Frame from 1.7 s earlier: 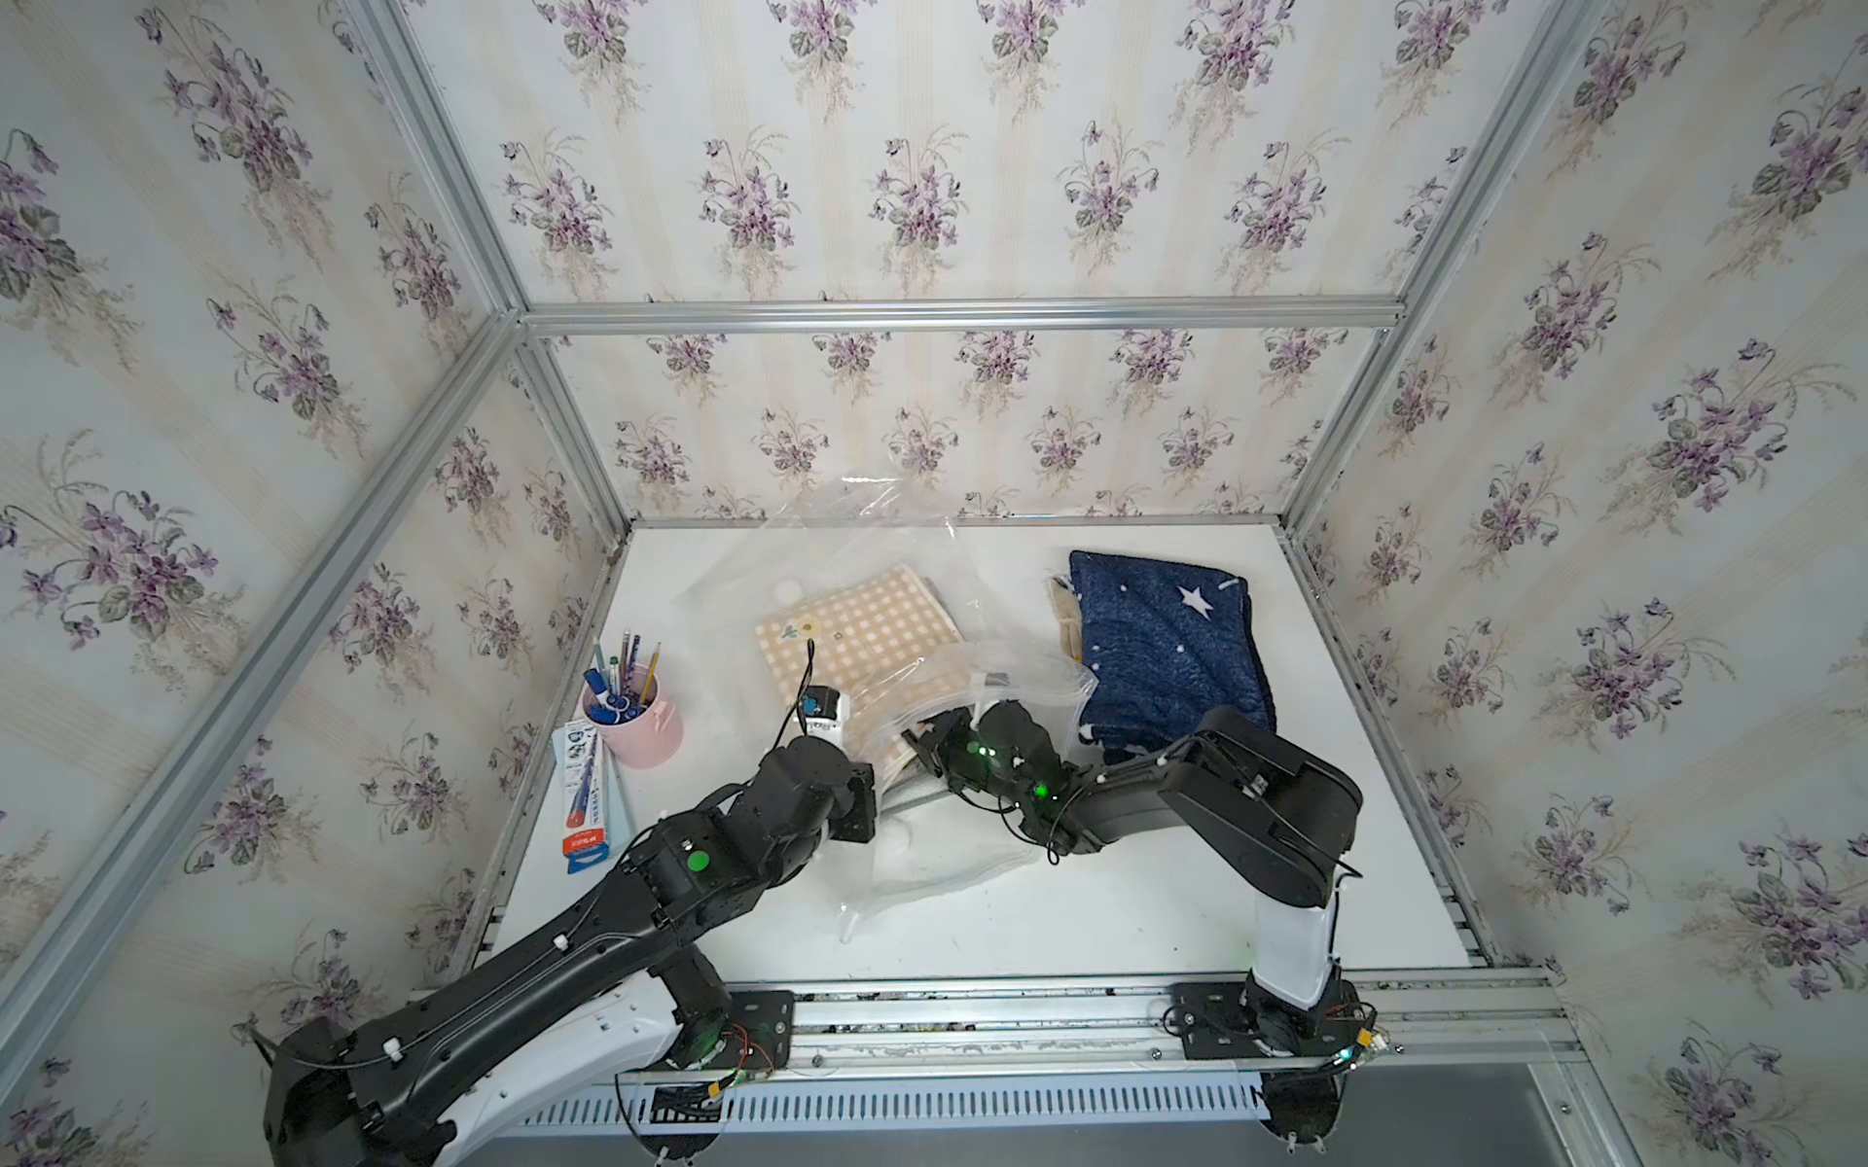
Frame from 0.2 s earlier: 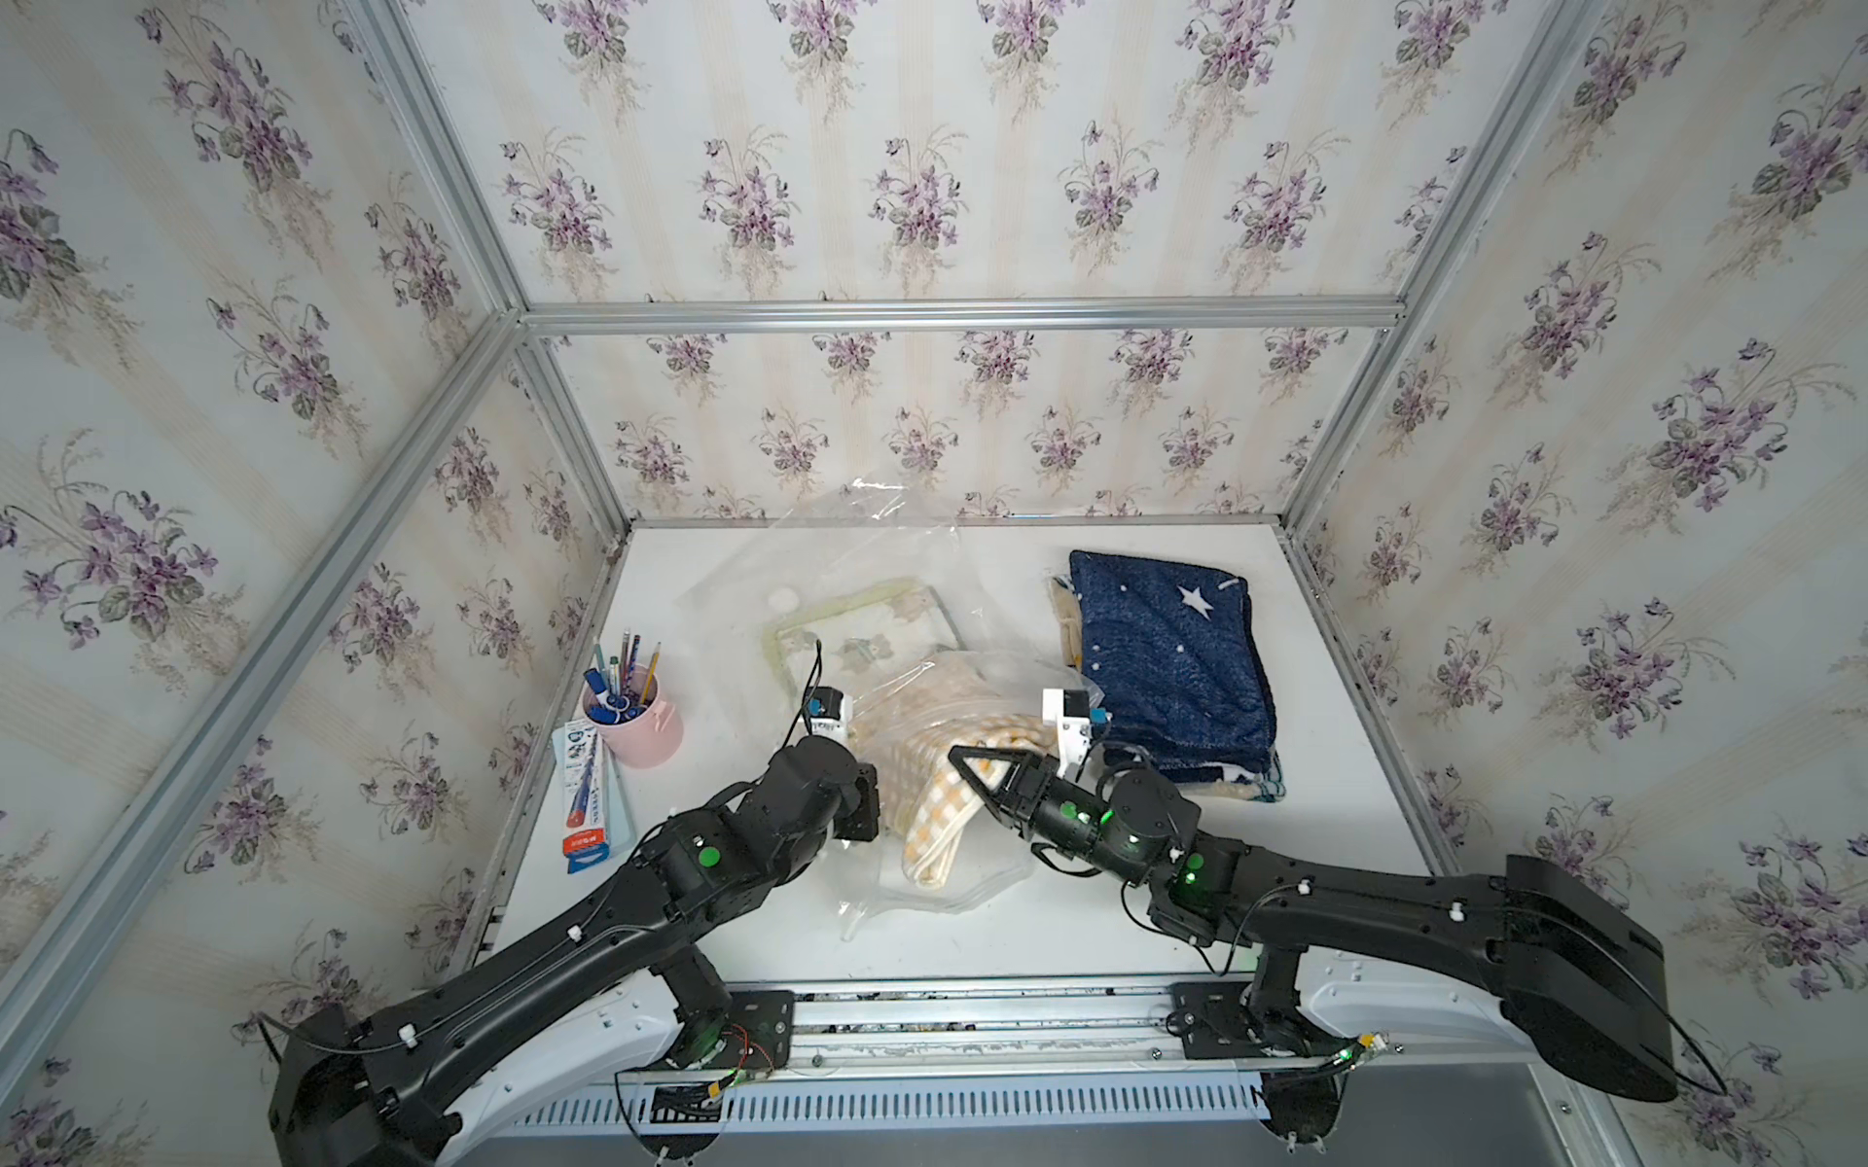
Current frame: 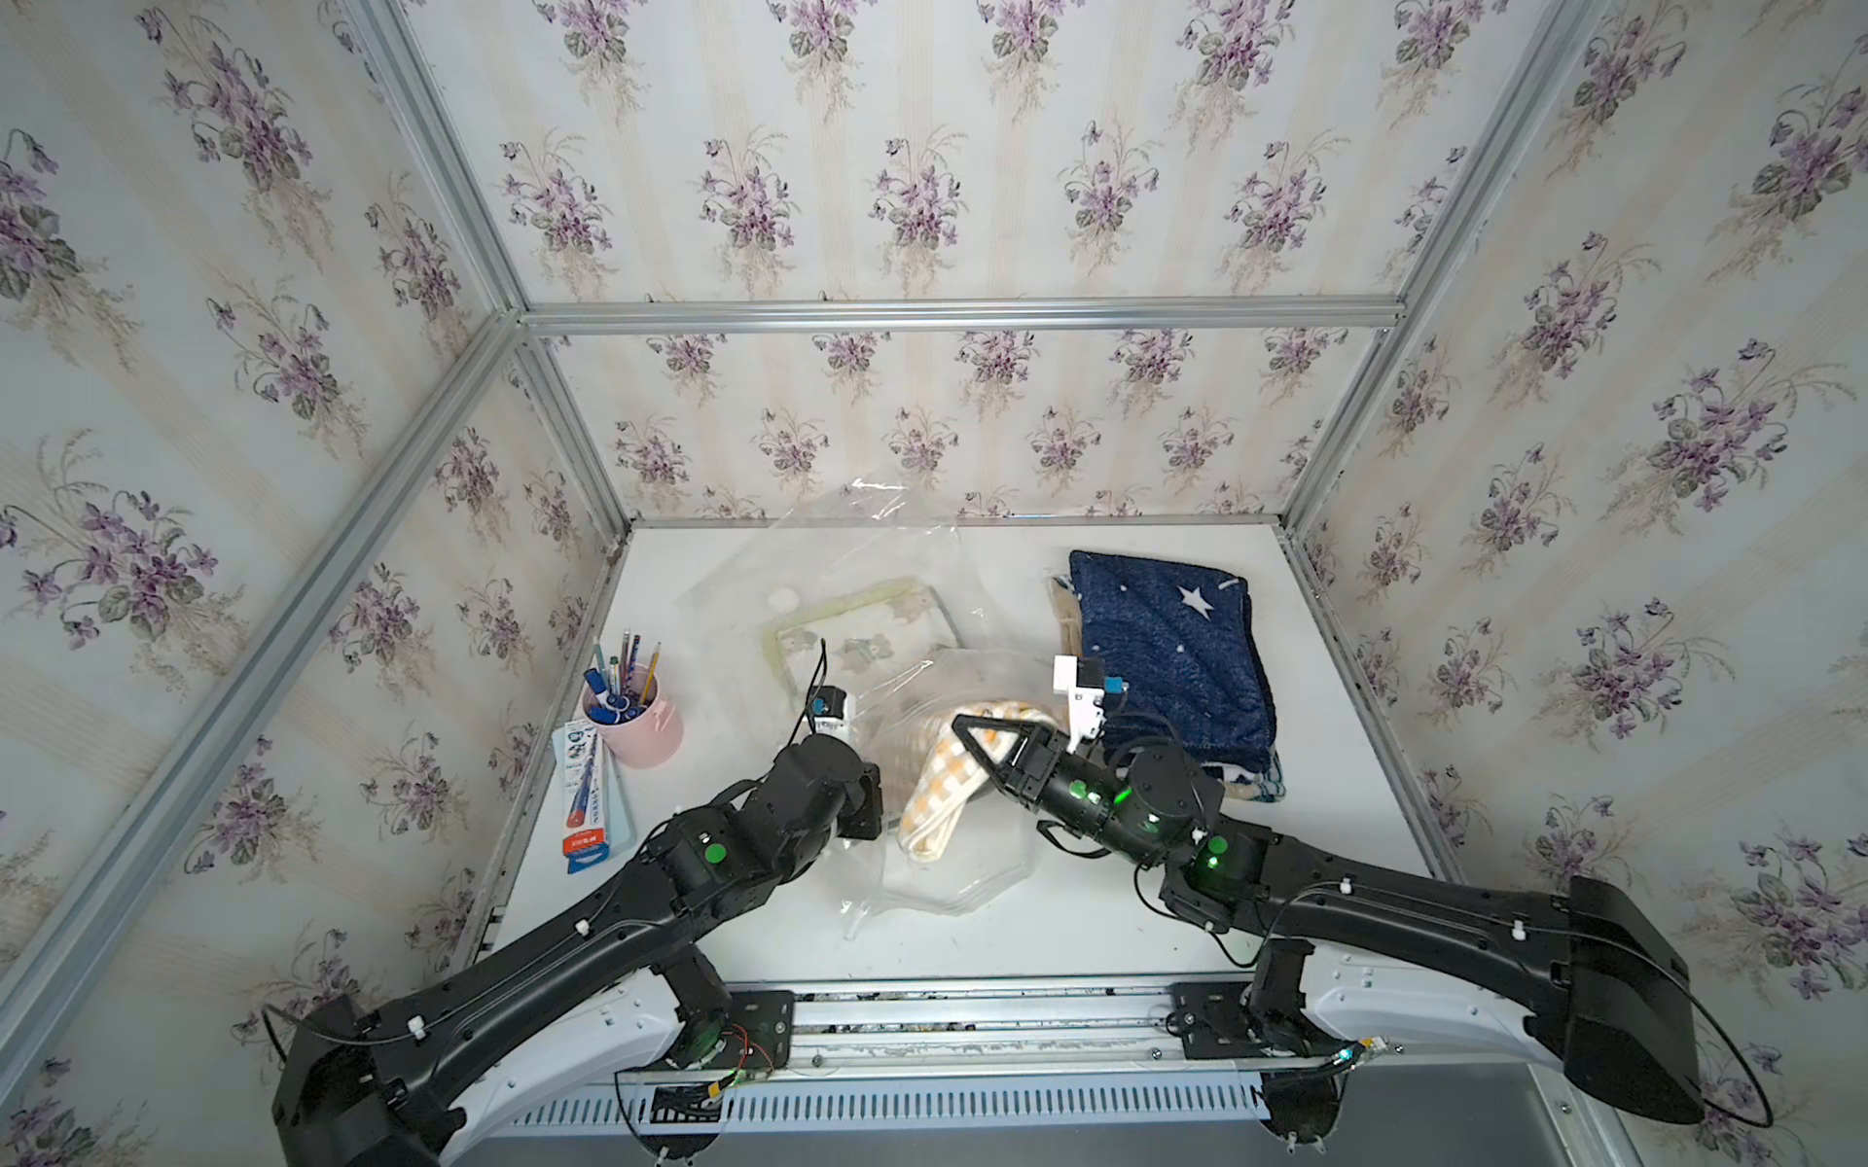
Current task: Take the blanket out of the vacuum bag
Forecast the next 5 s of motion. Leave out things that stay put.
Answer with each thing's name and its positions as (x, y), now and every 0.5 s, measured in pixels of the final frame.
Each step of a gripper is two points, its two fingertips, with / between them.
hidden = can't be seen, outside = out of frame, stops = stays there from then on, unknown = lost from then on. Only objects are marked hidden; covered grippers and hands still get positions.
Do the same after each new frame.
orange checkered blanket: (969, 767) (984, 665) (1074, 547) (1159, 564) (1178, 619) (1177, 635) (1178, 644) (1177, 652) (1176, 656) (1176, 657) (1174, 637)
robot's right gripper: (956, 721)/(957, 722) (971, 580)/(971, 580) (1098, 427)/(1098, 428) (1220, 487)/(1220, 488) (1222, 436)/(1222, 438) (1183, 724)/(1183, 726) (1183, 708)/(1183, 710) (1171, 741)/(1178, 756) (1180, 742)/(1196, 765) (1183, 694)/(1188, 699) (1178, 693)/(1191, 709)

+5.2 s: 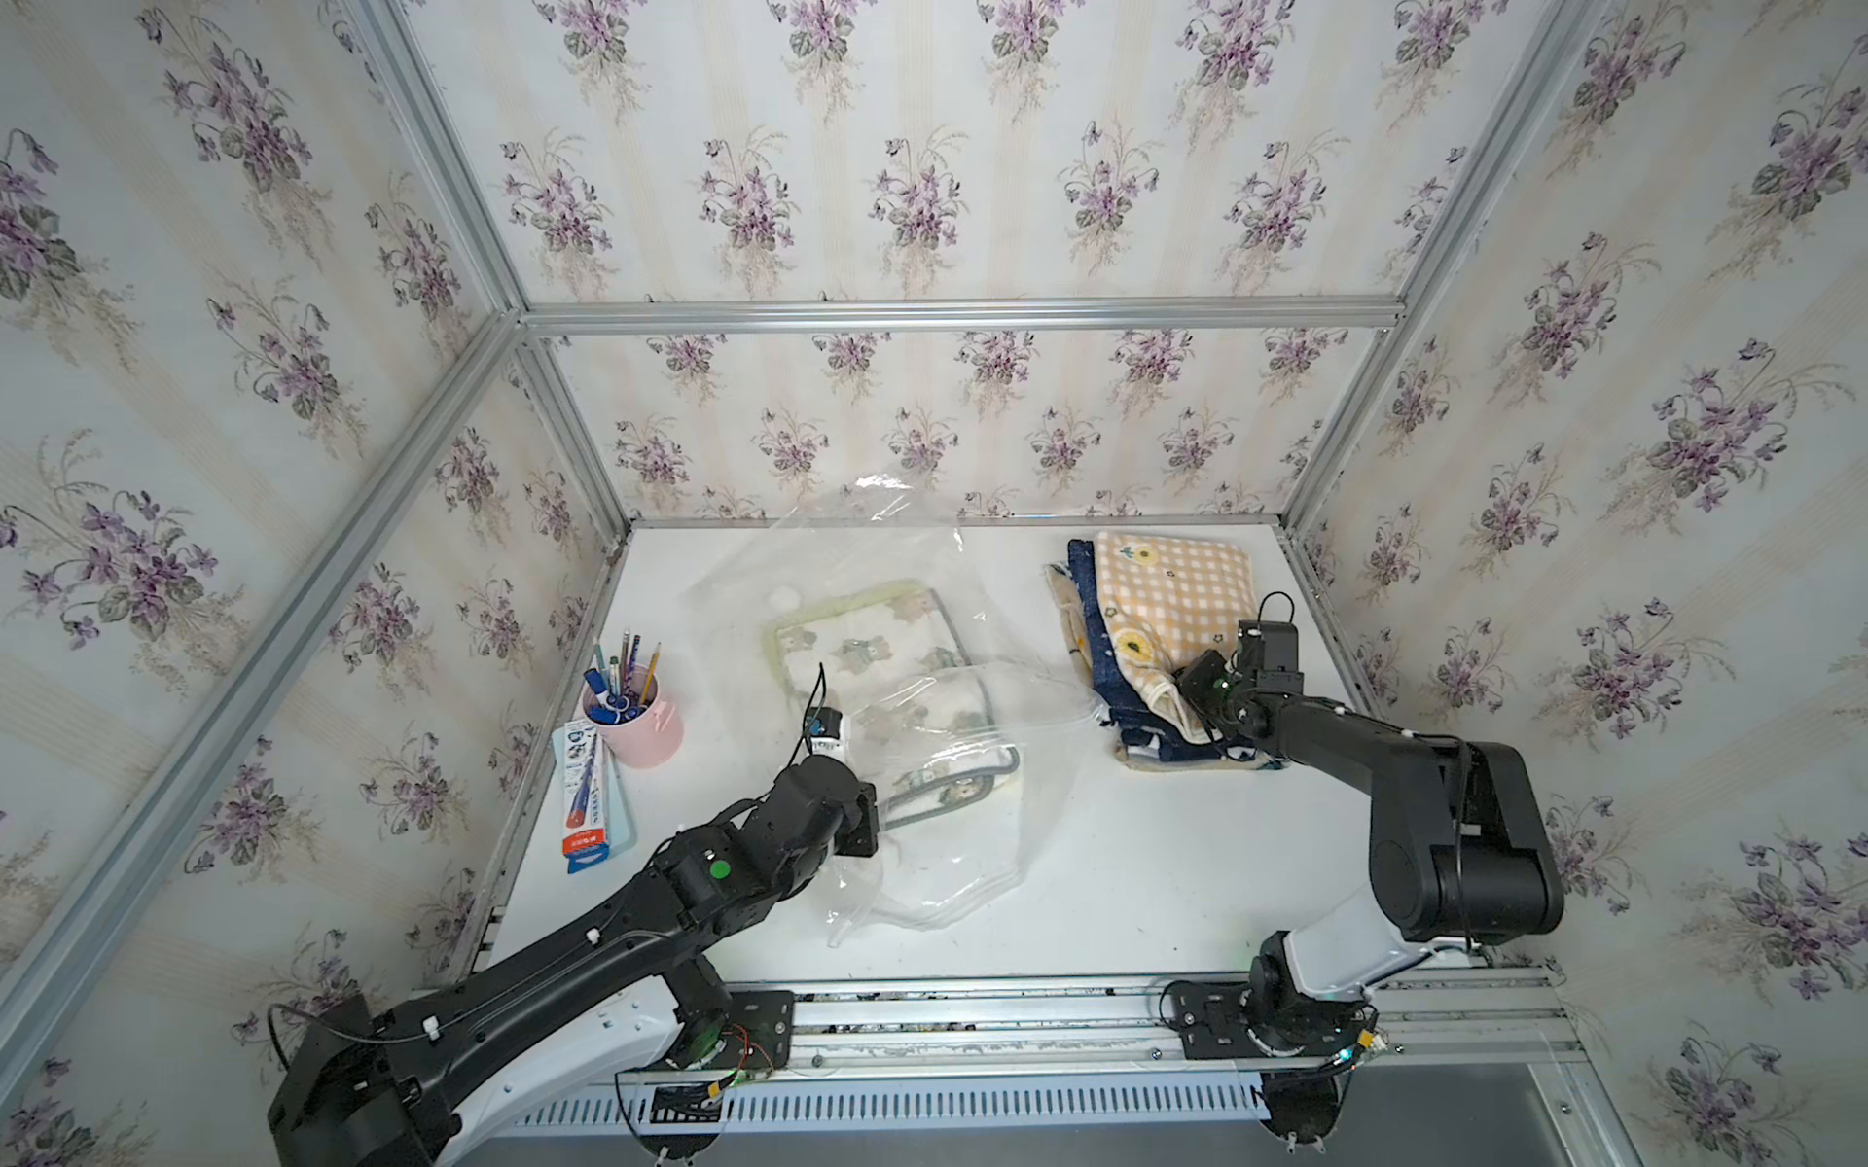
robot's right gripper: (1177, 675)/(1191, 690) (1190, 651)/(1204, 668) (1126, 672)/(1133, 679) (1126, 683)/(1133, 691) (1066, 754)/(1071, 758) (1008, 806)/(1012, 808) (951, 801)/(962, 810) (938, 788)/(952, 809) (925, 772)/(935, 788) (923, 767)/(932, 779) (926, 781)/(937, 796)

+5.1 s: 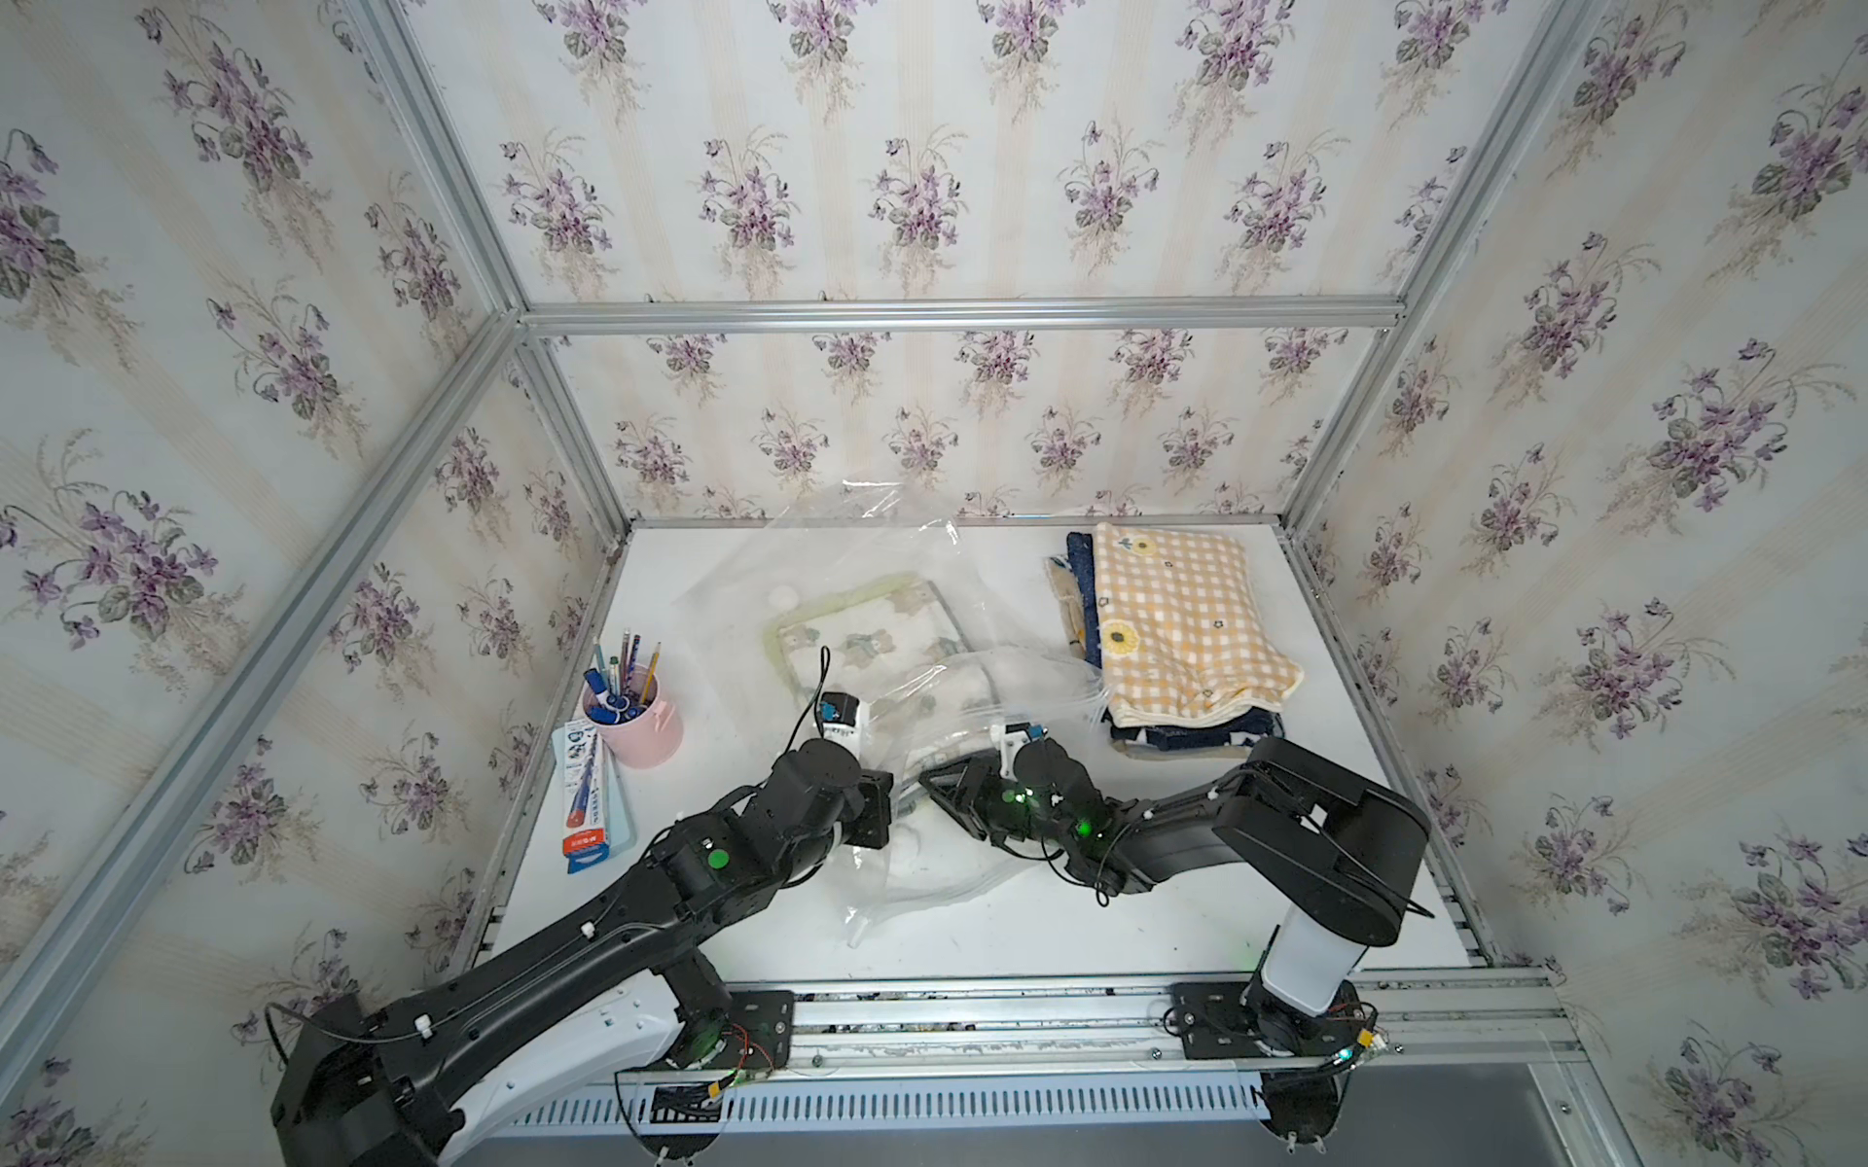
robot's right gripper: (922, 778)/(932, 793) (915, 782)/(927, 799) (909, 786)/(921, 803) (907, 790)/(919, 808) (918, 776)/(927, 793) (917, 747)/(924, 763) (921, 760)/(932, 779) (916, 743)/(927, 763) (914, 750)/(922, 764) (913, 748)/(914, 750) (922, 748)/(923, 749)

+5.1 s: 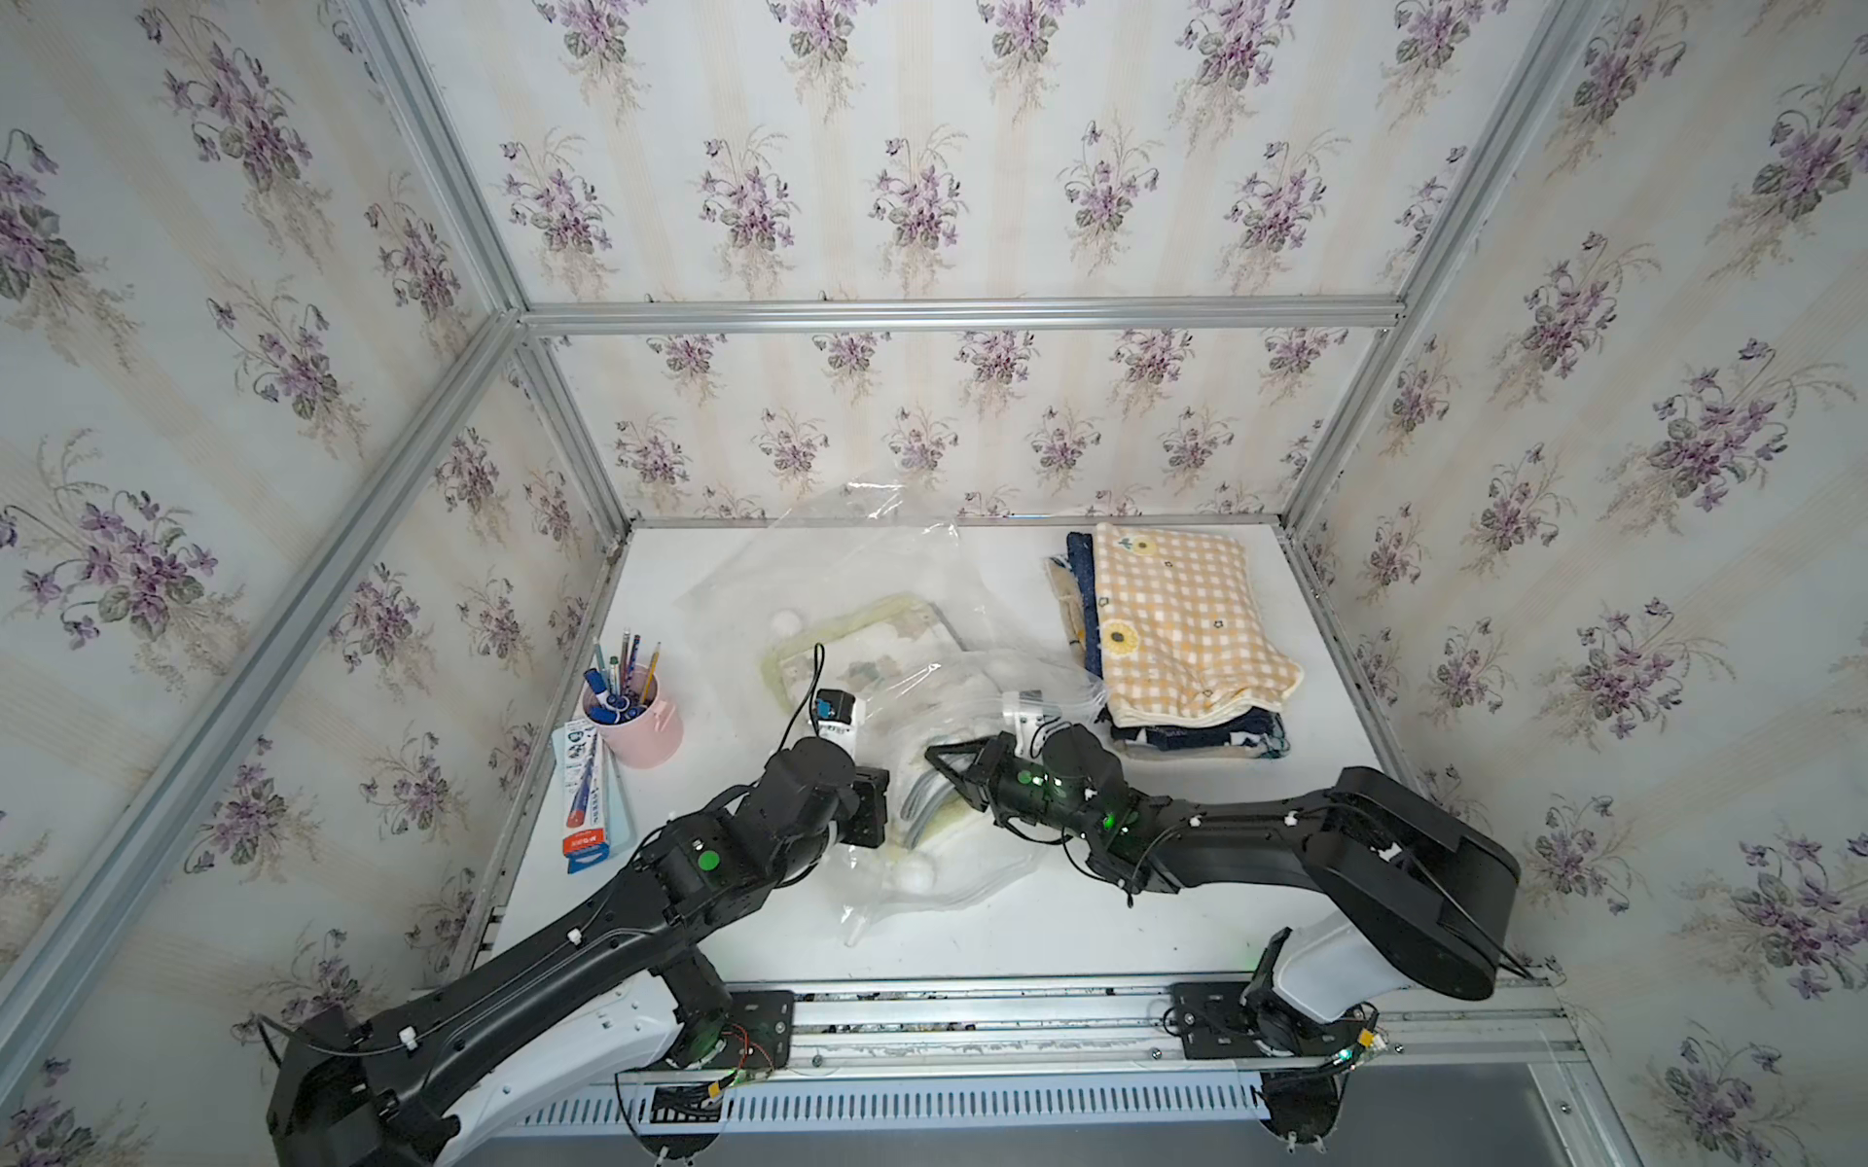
white bear-print blanket: (908, 706) (938, 733) (966, 756) (967, 670) (1045, 546) (1154, 505) (1167, 543) (1168, 602) (1174, 611) (1176, 623) (1176, 627)
robot's right gripper: (929, 754)/(929, 756) (953, 753)/(954, 754) (952, 720)/(952, 721) (955, 568)/(956, 569) (1107, 390)/(1107, 391) (1221, 441)/(1221, 443) (1223, 379)/(1223, 381) (1178, 657)/(1178, 659) (1196, 620)/(1197, 622) (1179, 693)/(1188, 717) (1191, 711)/(1210, 739)

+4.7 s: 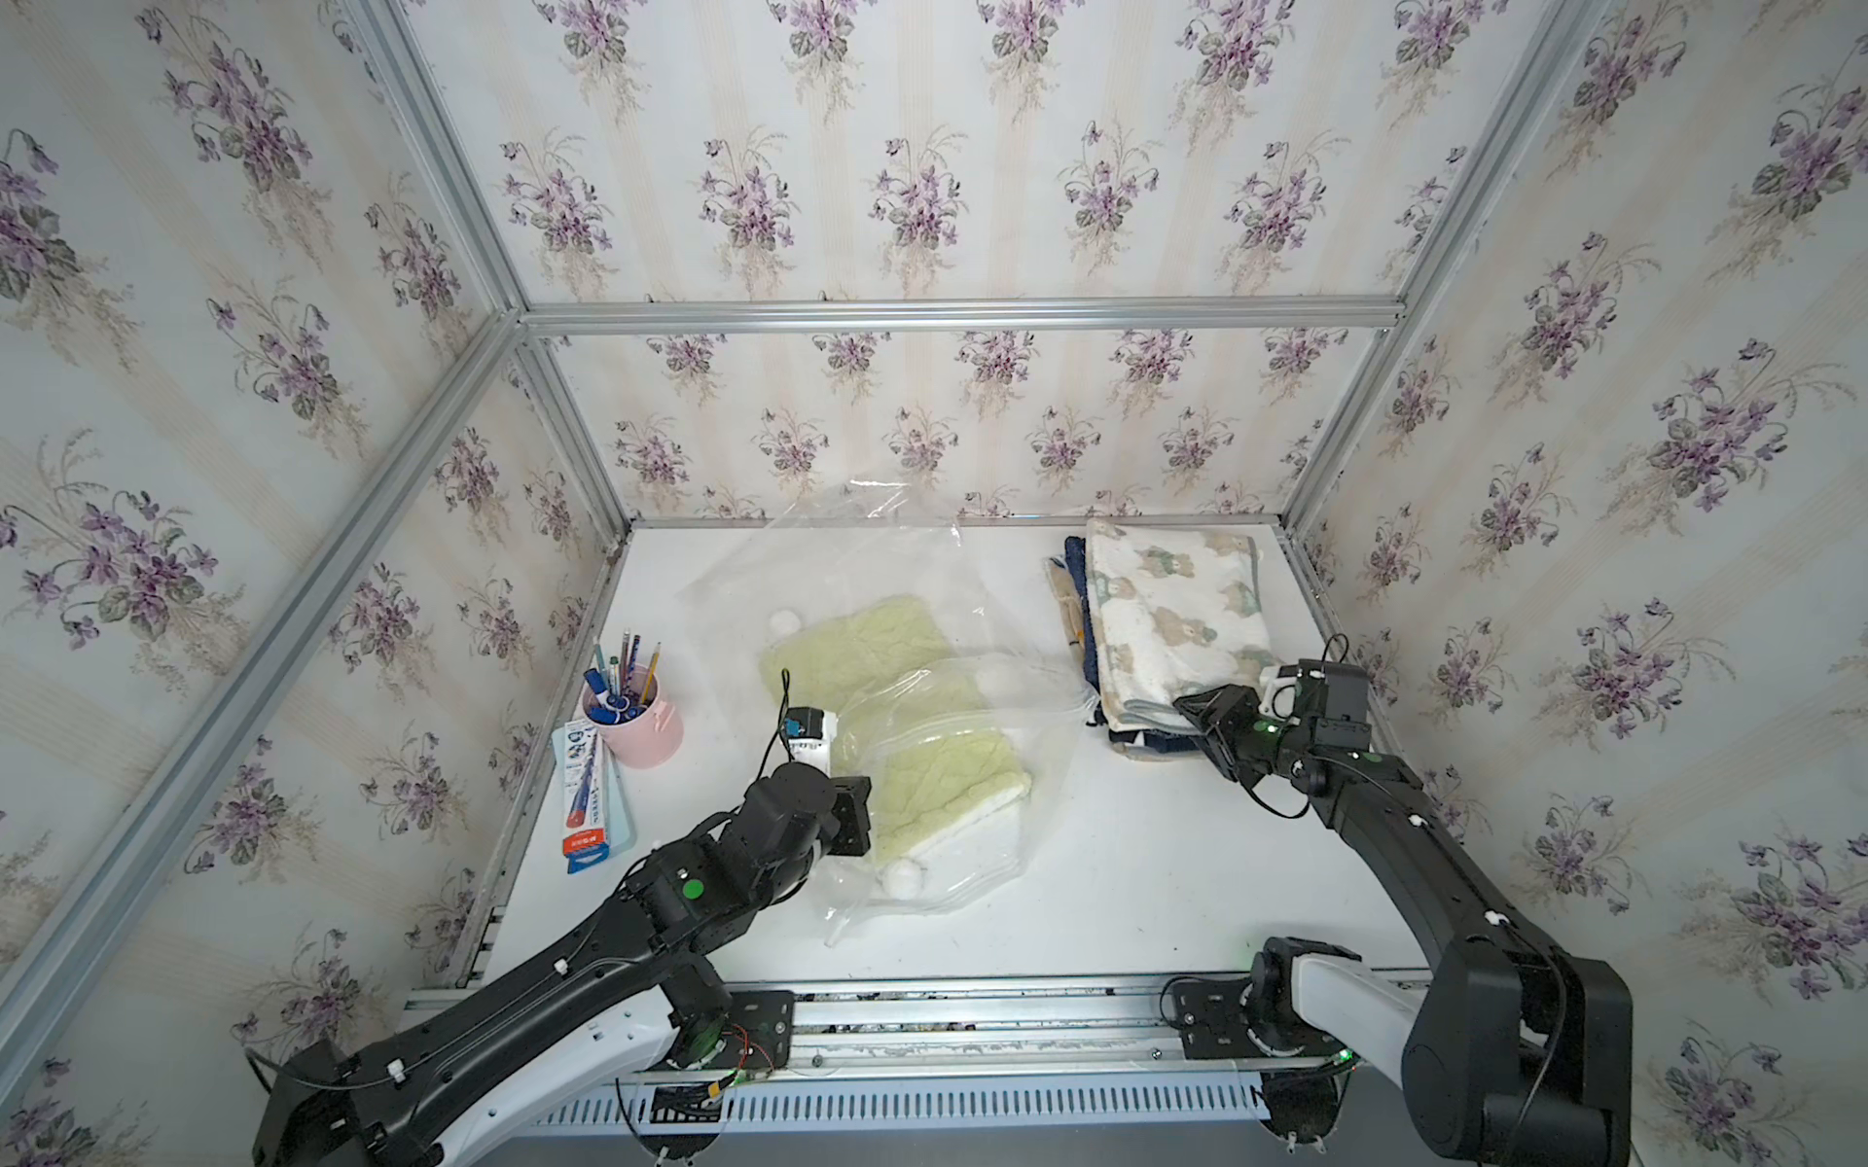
robot's left gripper: (867, 783)/(870, 783) (866, 787)/(869, 787) (873, 793)/(876, 794) (883, 797)/(885, 797) (889, 803)/(891, 803) (905, 789)/(908, 789) (952, 759)/(953, 759) (930, 764)/(931, 764) (912, 768)/(914, 768) (912, 781)/(914, 781) (914, 785)/(916, 785)
robot's right gripper: (1178, 703)/(1192, 732) (1205, 680)/(1219, 701) (1188, 688)/(1200, 705) (1197, 666)/(1212, 687) (1179, 705)/(1194, 727) (1177, 698)/(1184, 711) (1128, 718)/(1132, 724) (1105, 776)/(1108, 781) (1038, 811)/(1040, 814) (1013, 810)/(1020, 820) (999, 805)/(1012, 824)

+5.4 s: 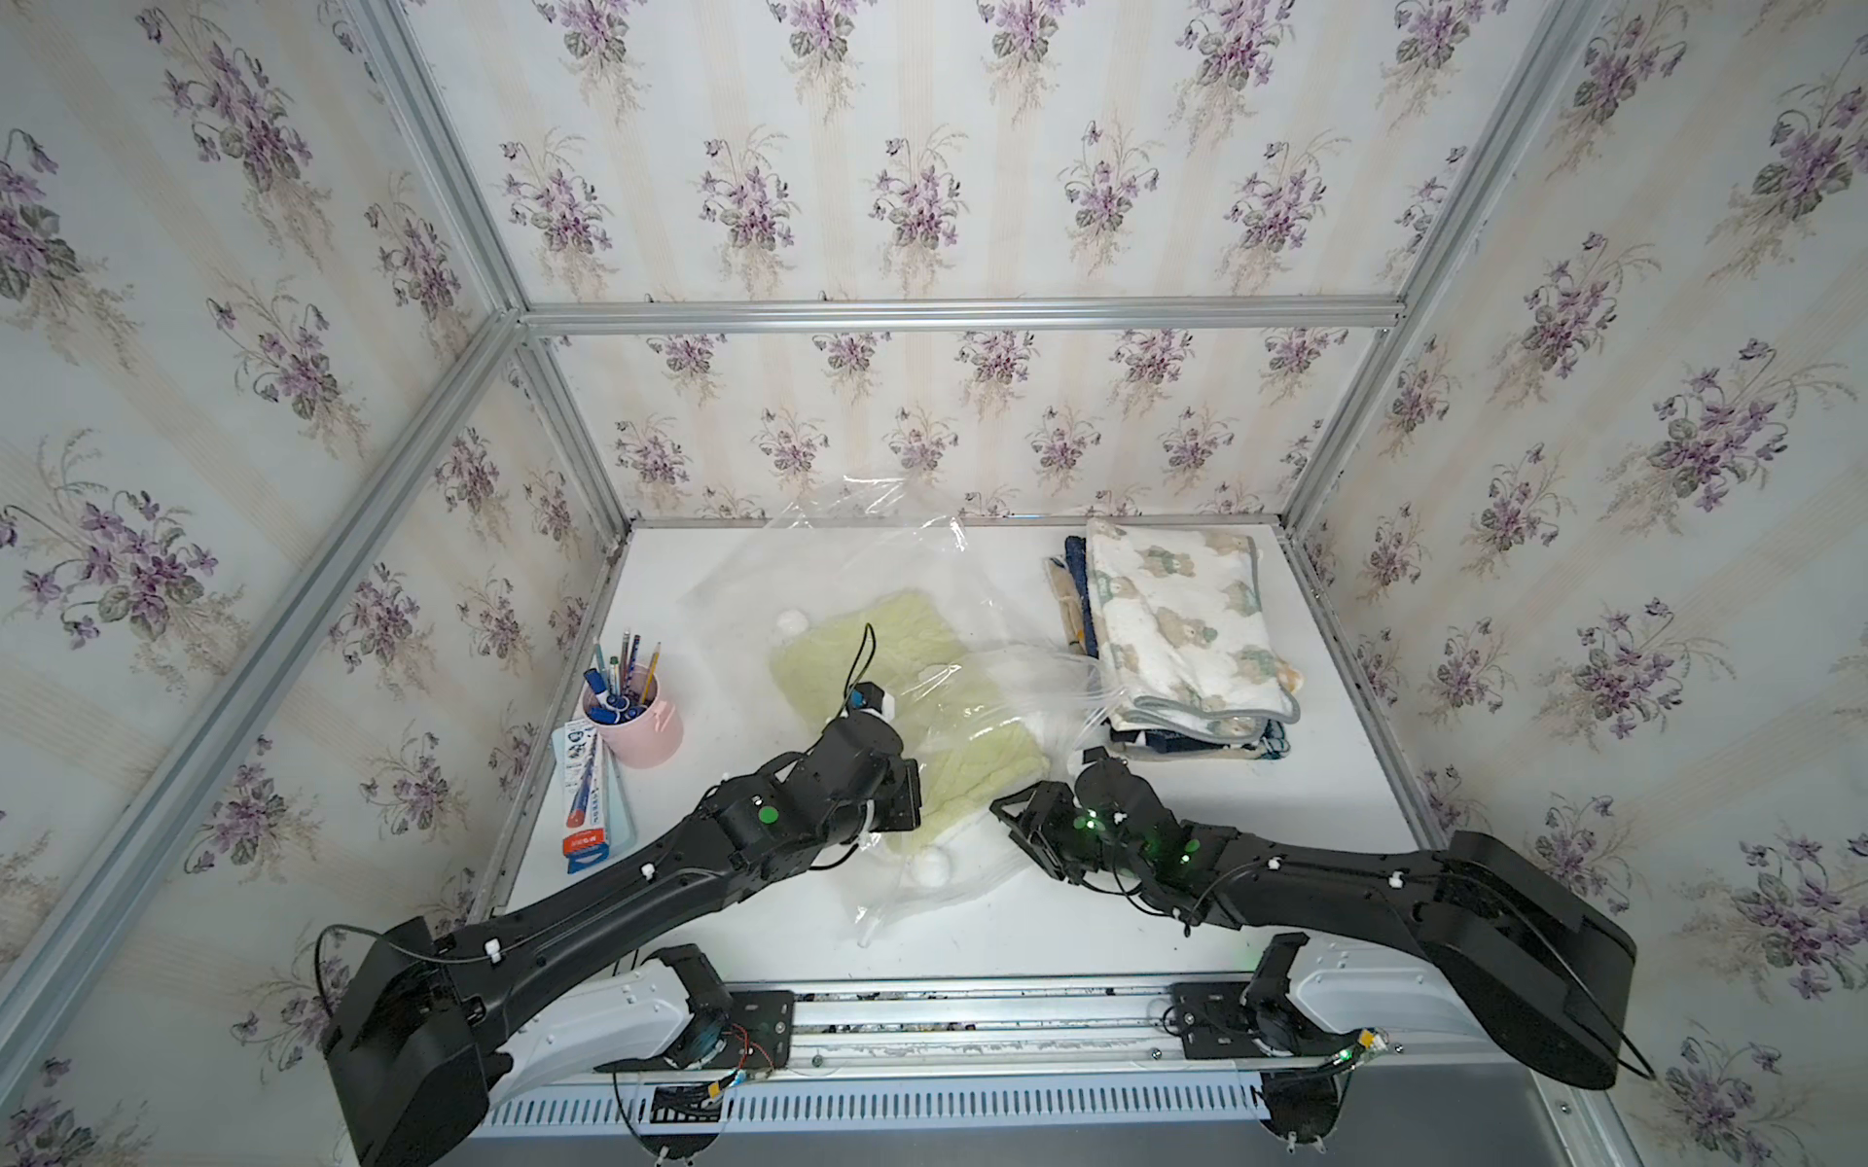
pale green blanket: (911, 715) (909, 715) (908, 716) (908, 719) (907, 721) (906, 721) (901, 717) (902, 724) (930, 747) (974, 756) (986, 744)
robot's right gripper: (993, 807)/(1010, 833) (965, 793)/(983, 821) (961, 796)/(972, 813) (962, 784)/(963, 785) (972, 791)/(988, 815) (967, 792)/(987, 824) (954, 784)/(961, 796) (947, 757)/(948, 759) (971, 791)/(972, 793) (976, 744)/(977, 745) (993, 678)/(994, 679)

